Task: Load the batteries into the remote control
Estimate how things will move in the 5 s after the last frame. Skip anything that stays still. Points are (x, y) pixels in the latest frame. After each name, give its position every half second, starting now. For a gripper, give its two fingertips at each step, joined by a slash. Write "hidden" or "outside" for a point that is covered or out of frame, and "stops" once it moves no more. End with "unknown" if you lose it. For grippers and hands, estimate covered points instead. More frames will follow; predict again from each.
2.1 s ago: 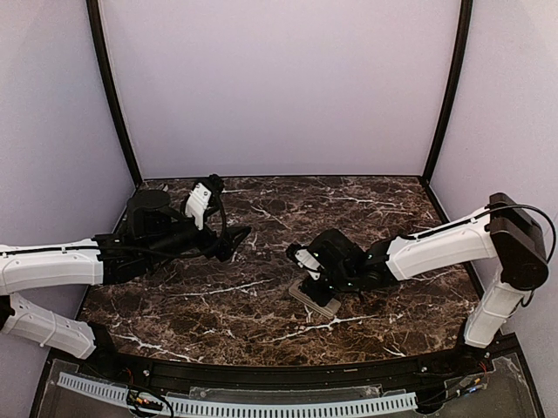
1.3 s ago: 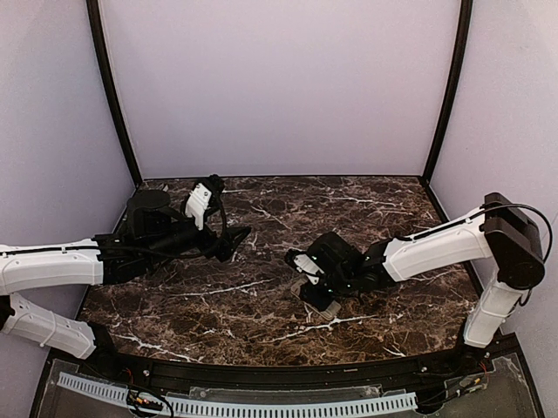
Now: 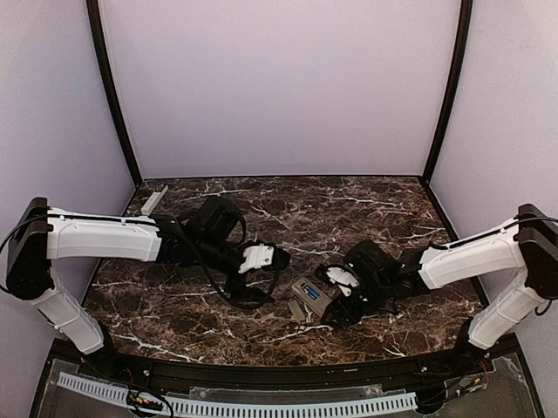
grey remote control: (313, 298) (312, 297) (312, 295) (311, 294) (311, 294) (310, 294) (306, 294) (300, 294) (293, 296) stops
grey battery cover: (296, 310) (297, 311) (297, 312) (297, 313) hidden hidden hidden hidden hidden (279, 290) (280, 291)
blue battery: (310, 293) hidden hidden hidden hidden (304, 291) (300, 291) (293, 292) (287, 293) (284, 294) hidden
left gripper: (274, 300)/(247, 303) (285, 306)/(260, 308) (296, 313)/(274, 313) (303, 318)/(283, 317) (293, 317)/(274, 316) (283, 316)/(265, 315) (277, 309)/(260, 308) (273, 301)/(257, 300) (273, 293)/(258, 293) (277, 292)/(261, 292) (279, 294)/(264, 294)
right gripper: (323, 319)/(339, 327) (324, 307)/(339, 315) (325, 296)/(339, 302) (326, 287)/(338, 292) (326, 291)/(337, 296) (325, 295)/(336, 300) (322, 294)/(331, 298) (317, 291)/(325, 295) (312, 290)/(321, 294) (311, 285)/(320, 289) (313, 283)/(320, 288)

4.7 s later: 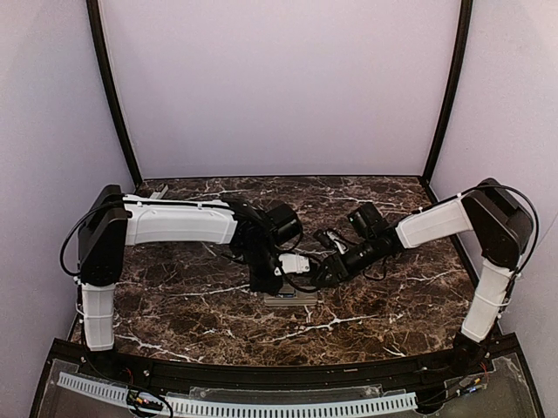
left gripper: (278, 293)/(262, 293) (280, 294)/(264, 294) (281, 297)/(265, 297) (283, 300)/(267, 300) (283, 298)/(268, 297) (275, 274)/(266, 276) (272, 265)/(268, 270) (275, 276)/(270, 282) (274, 281)/(269, 288) (273, 287)/(267, 293) (269, 287)/(263, 294)
right gripper: (312, 282)/(320, 286) (313, 284)/(320, 288) (313, 284)/(320, 288) (313, 284)/(320, 289) (312, 285)/(319, 289) (312, 286)/(318, 291) (313, 290)/(318, 294) (314, 292)/(319, 297) (312, 294)/(318, 298) (309, 298)/(314, 302) (307, 301)/(312, 306)

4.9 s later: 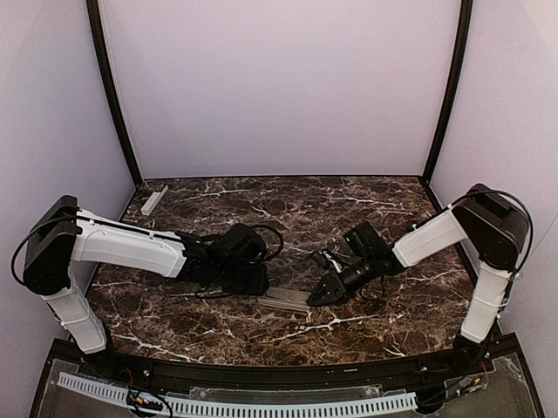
left gripper: (269, 287)/(263, 294) (269, 287)/(263, 294) (268, 289)/(263, 296) (268, 291)/(263, 297) (269, 291)/(263, 297) (274, 294)/(269, 299) (280, 299)/(273, 303) (279, 304)/(273, 308) (278, 293)/(271, 296) (275, 299)/(268, 302) (276, 296)/(271, 305)
right gripper: (307, 301)/(312, 306) (306, 301)/(312, 306) (306, 301)/(312, 306) (306, 302)/(312, 306) (306, 302)/(312, 307) (306, 303)/(312, 307) (306, 304)/(312, 308) (306, 304)/(312, 308) (306, 302)/(312, 306) (310, 297)/(315, 302) (327, 274)/(340, 285)

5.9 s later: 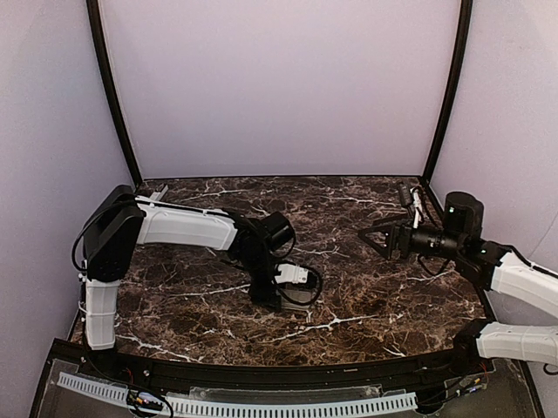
grey remote control: (287, 299) (288, 297) (298, 274) (288, 289) (285, 294) hidden (284, 294) stops
grey battery cover: hidden (289, 302) (322, 353) (325, 357) stops
blue battery: hidden hidden (291, 271) hidden hidden hidden (278, 293) stops
left gripper: (279, 293)/(276, 310) (285, 291)/(280, 309) (287, 268)/(283, 286) (282, 284)/(278, 302) (290, 311)/(278, 323) (287, 312)/(270, 317) (262, 272)/(254, 281) (268, 285)/(261, 292) (276, 291)/(268, 298) (282, 290)/(274, 296) (279, 276)/(271, 282)
right gripper: (358, 233)/(384, 256) (358, 234)/(384, 258) (354, 234)/(382, 258) (352, 241)/(379, 262) (357, 240)/(385, 262) (355, 246)/(378, 263) (337, 263)/(354, 269) (318, 271)/(334, 274) (313, 277)/(327, 280) stops

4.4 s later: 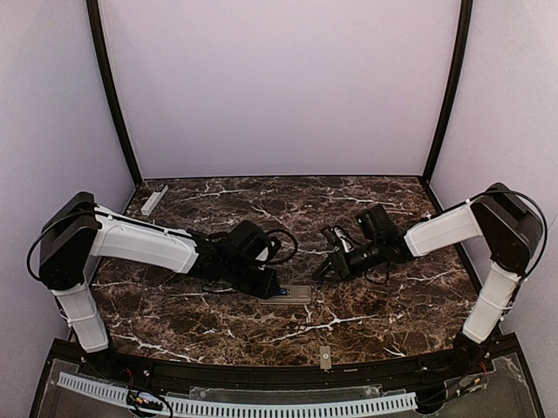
left gripper: (282, 291)/(274, 297) (280, 279)/(272, 285) (278, 274)/(270, 280) (279, 288)/(271, 294) (280, 288)/(271, 294) (284, 292)/(254, 299) (283, 294)/(248, 302) (285, 293)/(248, 299) (285, 295)/(248, 302) (285, 294)/(248, 301) (280, 293)/(248, 301)

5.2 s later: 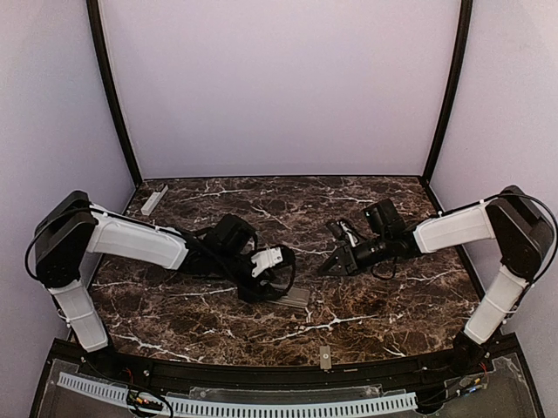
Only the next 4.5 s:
grey remote control: (283, 295) (283, 295) (285, 295) (289, 294) (293, 297) stops
blue battery: hidden hidden (279, 292) (282, 293) (286, 296) stops
purple battery: hidden hidden (278, 289) (282, 290) (285, 293) stops
left gripper: (277, 292)/(248, 301) (272, 298)/(244, 304) (270, 302)/(243, 306) (273, 301)/(247, 308) (282, 309)/(256, 316) (281, 317)/(254, 324) (269, 320)/(241, 328) (271, 320)/(243, 328) stops
right gripper: (317, 272)/(332, 275) (312, 281)/(324, 284) (309, 286)/(319, 289) (310, 285)/(320, 288) (306, 283)/(316, 286) (302, 283)/(311, 287) (298, 288)/(306, 292) (296, 291)/(305, 294) (294, 294)/(303, 296) (291, 296)/(301, 299)

